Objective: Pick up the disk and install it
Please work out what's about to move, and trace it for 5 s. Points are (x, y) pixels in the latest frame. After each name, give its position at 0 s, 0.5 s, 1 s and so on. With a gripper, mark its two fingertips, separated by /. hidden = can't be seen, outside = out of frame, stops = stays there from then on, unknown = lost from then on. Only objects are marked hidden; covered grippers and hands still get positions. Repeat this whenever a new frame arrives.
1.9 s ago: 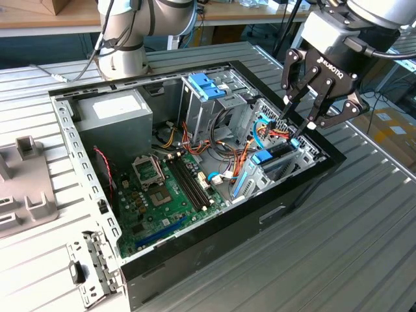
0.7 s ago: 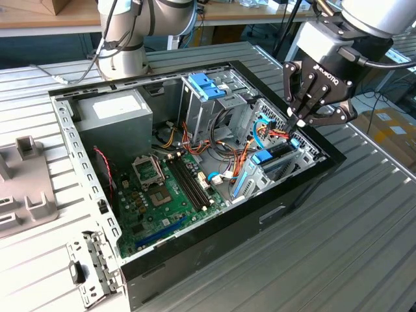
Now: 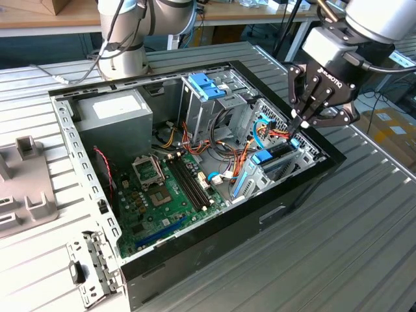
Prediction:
gripper: (295, 130)/(295, 130) (299, 129)/(300, 129) (302, 129)/(302, 129) (304, 129)/(305, 129) (306, 130)/(307, 130) (306, 131)/(306, 132) (306, 132)/(306, 132) (306, 132)/(306, 132) (306, 132)/(306, 132) (302, 130)/(303, 130) (293, 128)/(294, 128)

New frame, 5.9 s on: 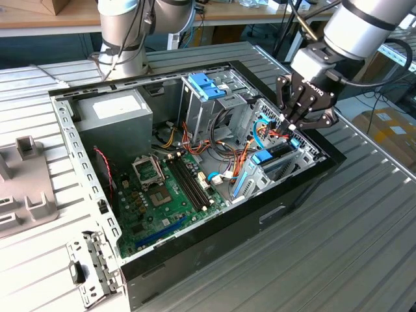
gripper: (283, 132)/(283, 132) (281, 135)/(281, 135) (281, 135)/(281, 135) (278, 132)/(284, 138) (272, 127)/(285, 138) (268, 124)/(280, 134) (263, 121)/(275, 131) (262, 121)/(275, 131) (263, 121)/(275, 131) (264, 123)/(273, 130) (269, 126)/(269, 127)

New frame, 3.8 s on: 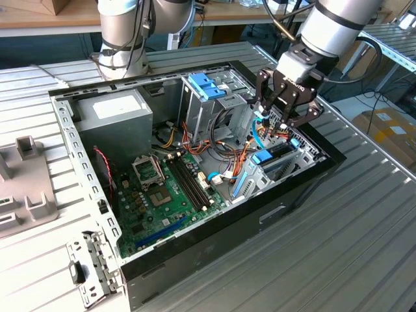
gripper: (263, 121)/(275, 131) (263, 122)/(275, 131) (267, 126)/(270, 127) (269, 126)/(269, 127) (268, 126)/(269, 127) (264, 122)/(274, 130) (262, 120)/(277, 132) (262, 121)/(276, 133) (263, 119)/(275, 132) (270, 126)/(282, 139) (272, 128)/(280, 137)

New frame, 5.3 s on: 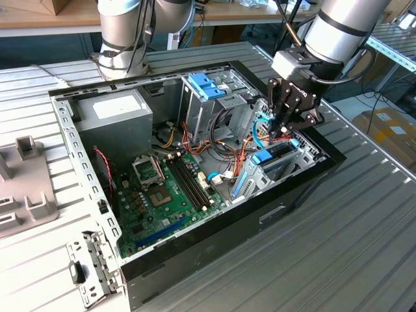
gripper: (273, 130)/(278, 136) (276, 133)/(276, 133) (274, 131)/(274, 131) (266, 126)/(267, 126) (263, 125)/(263, 125) (262, 124)/(263, 124) (265, 119)/(265, 119) (266, 117)/(266, 117) (269, 121)/(269, 121) (271, 124)/(271, 124) (269, 122)/(274, 127)

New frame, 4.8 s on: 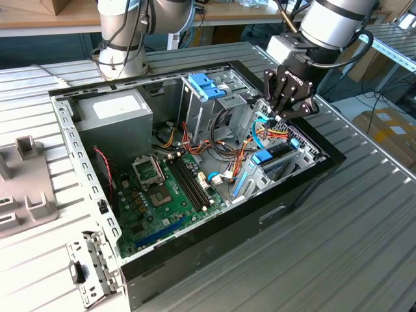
gripper: (271, 124)/(272, 125) (267, 119)/(277, 130) (264, 114)/(280, 132) (265, 118)/(281, 136) (265, 120)/(281, 138) (263, 121)/(279, 139) (262, 122)/(277, 140) (260, 123)/(275, 141) (259, 125)/(273, 143) (259, 125)/(273, 143) (262, 131)/(268, 139)

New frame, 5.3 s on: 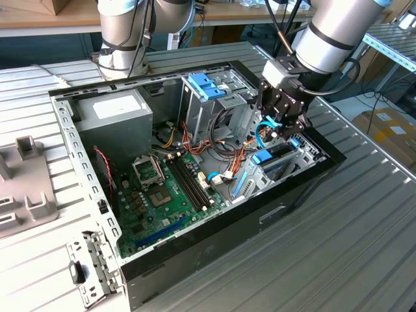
gripper: (262, 131)/(269, 139) (262, 131)/(269, 139) (259, 132)/(265, 140) (260, 130)/(266, 138) (261, 127)/(268, 135) (263, 124)/(270, 132) (265, 125)/(271, 133) (266, 125)/(273, 133) (269, 127)/(276, 136) stops

